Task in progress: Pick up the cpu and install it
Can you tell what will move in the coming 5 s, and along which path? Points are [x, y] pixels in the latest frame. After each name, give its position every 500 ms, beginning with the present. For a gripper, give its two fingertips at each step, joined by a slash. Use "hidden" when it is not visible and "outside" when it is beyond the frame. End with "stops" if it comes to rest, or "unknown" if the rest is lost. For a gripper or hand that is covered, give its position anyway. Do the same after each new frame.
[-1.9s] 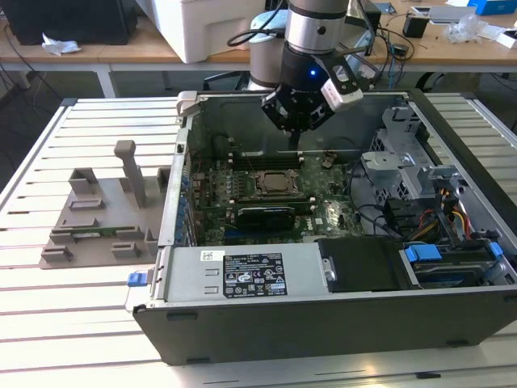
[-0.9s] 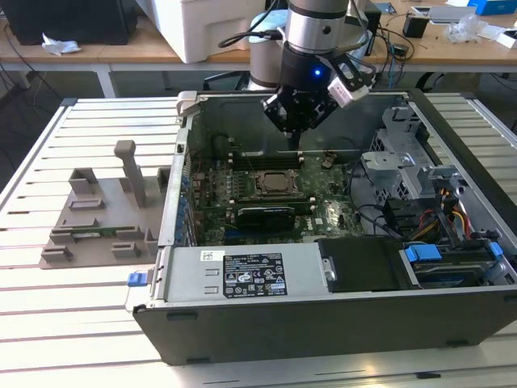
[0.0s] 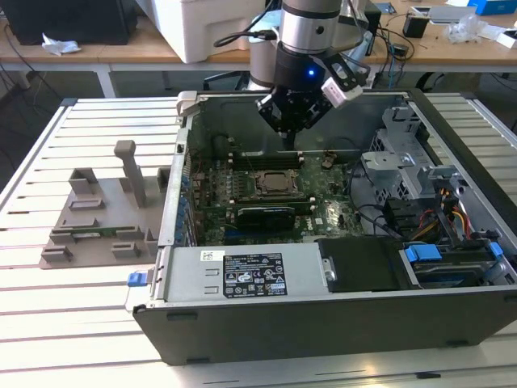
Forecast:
gripper: [287, 148]/[287, 148] [283, 148]/[283, 148] [279, 148]/[279, 148] [275, 148]/[275, 148] [272, 148]/[272, 148] [270, 148]/[269, 148] [267, 148]/[267, 148] [264, 148]/[264, 148] [257, 148]/[256, 148] [248, 148]/[248, 148] [245, 148]/[245, 148]

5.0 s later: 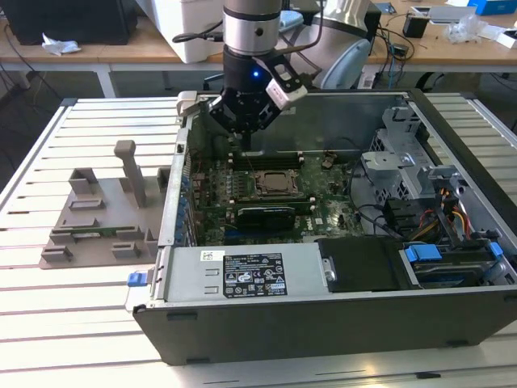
gripper: [245, 148]/[245, 148] [244, 149]/[243, 149] [242, 149]/[241, 149] [241, 149]/[240, 149] [240, 149]/[239, 149] [238, 149]/[238, 149] stops

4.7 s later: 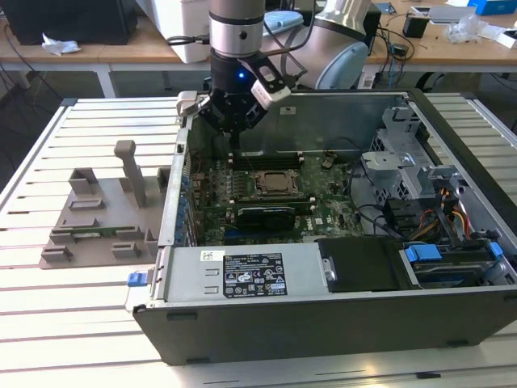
metal CPU socket lever: [247, 159] [247, 159] [248, 159] [251, 158] [253, 158] [260, 159] [271, 163] stops
gripper: [234, 147]/[234, 147] [235, 148]/[234, 148] [238, 148]/[237, 148] [241, 148]/[240, 148] [247, 148]/[246, 148] [253, 148]/[253, 148] [260, 148]/[259, 148] [265, 147]/[265, 147] [269, 147]/[269, 147] [274, 147]/[274, 147] [277, 147]/[277, 147]

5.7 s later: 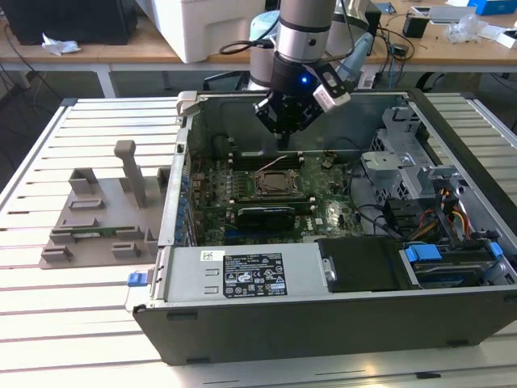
gripper: [282, 147]/[282, 147] [282, 148]/[282, 148] [284, 149]/[284, 149] [285, 149]/[285, 149] [286, 150]/[286, 150] [286, 150]/[286, 150] [287, 151]/[286, 151] [289, 154]/[289, 154] stops

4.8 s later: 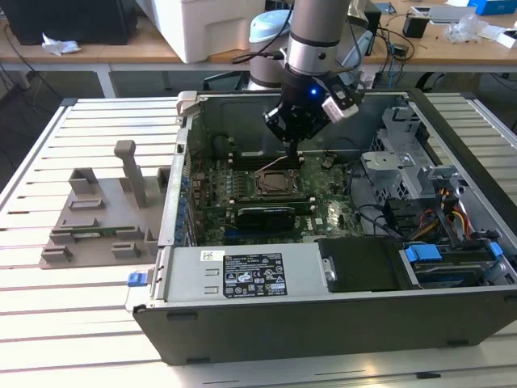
gripper: [291, 154]/[290, 154] [287, 154]/[286, 154] [281, 155]/[281, 155] [280, 157]/[280, 157] [279, 157]/[278, 157] [277, 156]/[277, 156] [278, 158]/[277, 158] [279, 160]/[279, 160] [280, 162]/[280, 162] stops

